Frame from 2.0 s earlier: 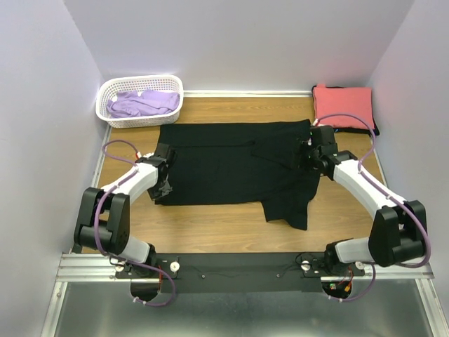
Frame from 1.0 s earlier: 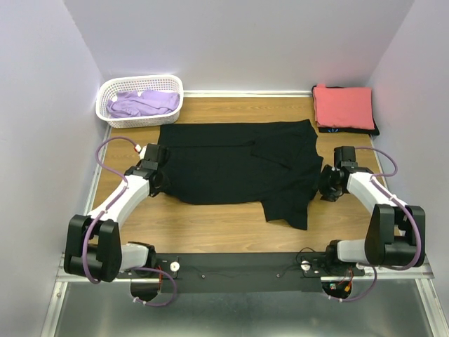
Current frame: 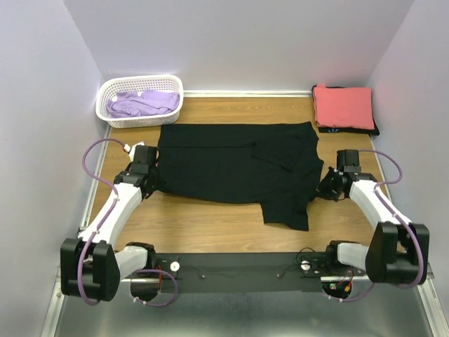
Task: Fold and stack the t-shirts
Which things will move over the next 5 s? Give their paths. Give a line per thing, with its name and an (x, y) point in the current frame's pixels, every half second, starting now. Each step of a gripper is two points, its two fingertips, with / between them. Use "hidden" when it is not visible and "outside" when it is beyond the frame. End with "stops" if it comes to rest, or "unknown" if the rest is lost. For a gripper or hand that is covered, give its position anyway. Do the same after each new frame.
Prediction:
black t-shirt: (244, 166) (244, 163) (244, 155) (243, 152) (243, 152) (243, 152) (243, 152) (243, 152) (243, 151) stops
robot's left gripper: (157, 184)/(157, 184) (152, 176)/(152, 176) (157, 158)/(157, 158) (158, 161)/(158, 161) (159, 158)/(159, 158) (144, 157)/(161, 148) (145, 166)/(164, 158) stops
robot's right gripper: (316, 194)/(316, 194) (321, 180)/(321, 180) (319, 162)/(319, 162) (316, 158)/(316, 158) (315, 155)/(315, 156) (307, 148)/(319, 153) (298, 182)/(310, 187) (297, 190)/(308, 195) (299, 191)/(301, 192) (295, 146)/(295, 146) (288, 123)/(288, 123)

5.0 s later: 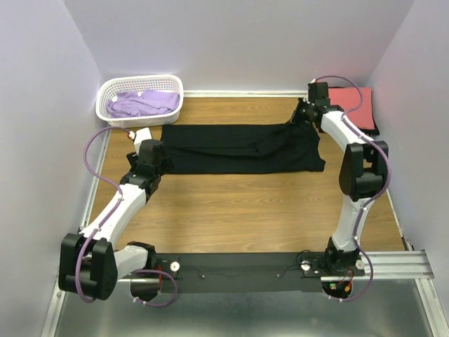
black t-shirt: (242, 148) (242, 148) (242, 148) (242, 148) (242, 148) (245, 151) (246, 155) (247, 160) (248, 164) stops
robot's left gripper: (146, 168)/(166, 161) (152, 169)/(168, 163) (154, 168)/(169, 161) (162, 171)/(172, 166) (162, 172)/(171, 168) (160, 172)/(169, 168) (155, 196)/(165, 188) (144, 174)/(162, 161) (133, 169)/(153, 158) stops
robot's right gripper: (288, 123)/(288, 123) (286, 124)/(286, 124) (289, 135)/(295, 137) (316, 158)/(326, 166) (317, 165)/(323, 171) (327, 171)/(327, 171) (335, 180)/(336, 181) (304, 144)/(313, 148) (255, 152)/(265, 152) (261, 155)/(267, 154) (265, 155)/(265, 155)

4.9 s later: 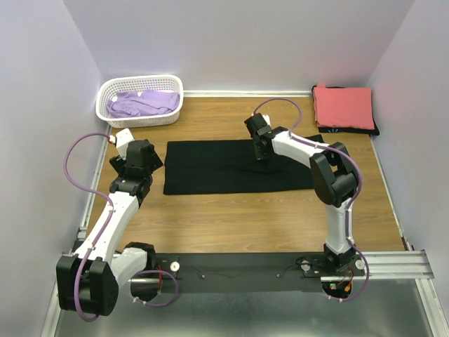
robot's left gripper: (131, 169)/(151, 158) (131, 169)/(151, 158) (131, 168)/(151, 157) (183, 160)/(203, 157) (242, 151)/(260, 150) (248, 160)/(264, 160) (255, 160)/(266, 159) (252, 164)/(264, 161) (256, 160)/(267, 155) (259, 162)/(268, 158) (265, 157)/(266, 156)
robot's right gripper: (265, 156)/(265, 156) (264, 148)/(264, 148) (260, 156)/(262, 156) (269, 140)/(278, 140) (289, 142)/(293, 143) (294, 156)/(295, 157) stops

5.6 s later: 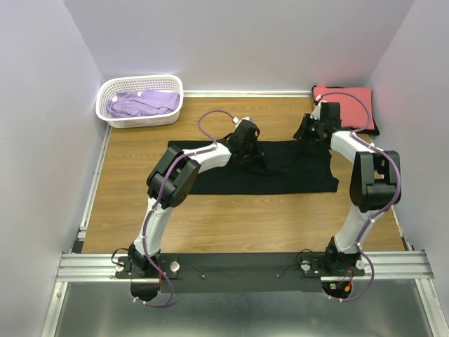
robot's right gripper: (294, 136)/(298, 137) (291, 145)/(295, 145) (291, 143)/(296, 144) (290, 144)/(296, 144) (290, 144)/(291, 144) (290, 139)/(290, 139) (289, 134)/(289, 134) (288, 134)/(288, 134) (289, 134)/(289, 134) (291, 139)/(291, 139) (293, 137)/(293, 137)

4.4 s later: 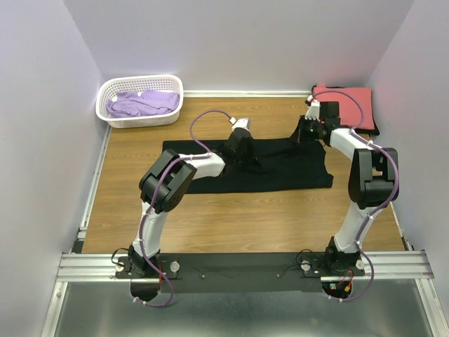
black t-shirt: (247, 164) (247, 164) (247, 164) (247, 164) (247, 164) (247, 164) (247, 164) (246, 164) (243, 165) (240, 165) (237, 166)
robot's left gripper: (254, 153)/(255, 153) (255, 151)/(257, 151) (255, 150)/(257, 151) (252, 148)/(268, 151) (250, 151)/(264, 152) (253, 152)/(265, 152) (256, 152)/(263, 151) (255, 153)/(256, 153) (250, 153)/(250, 153) (246, 155)/(246, 155) (235, 157)/(249, 151)
robot's right gripper: (290, 139)/(290, 139) (293, 137)/(293, 137) (293, 136)/(293, 136) (292, 134)/(292, 134) (287, 135)/(287, 135) (285, 134)/(294, 134) (290, 132)/(302, 133) (291, 139)/(302, 140) (291, 141)/(302, 142) (294, 146)/(304, 148) (295, 147)/(304, 149)

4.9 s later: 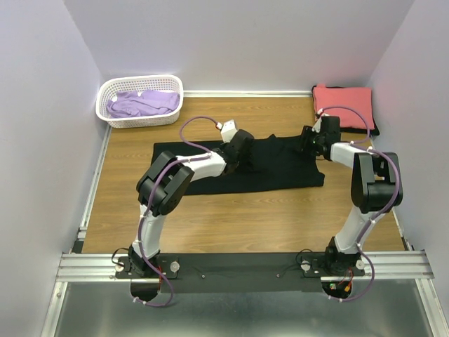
black t-shirt: (237, 166) (237, 166) (237, 165) (237, 161) (235, 161) (235, 161) (237, 161) (234, 158) (236, 161) (249, 165) (255, 166)
robot's left gripper: (237, 156)/(248, 152) (210, 145)/(225, 138) (168, 170)/(179, 161) (163, 180)/(173, 170) (161, 176)/(175, 166) (161, 180)/(176, 171) (166, 172)/(184, 166) (184, 171)/(202, 172) (198, 182)/(214, 186) (239, 204)/(253, 208) (254, 197)/(273, 200)
robot's right gripper: (295, 147)/(304, 149) (293, 147)/(302, 151) (292, 164)/(299, 168) (294, 146)/(301, 150) (283, 146)/(286, 149) (279, 162)/(281, 166) (289, 144)/(294, 147) (285, 154)/(290, 156) (280, 133)/(285, 134) (268, 118)/(274, 119) (266, 116)/(274, 116)

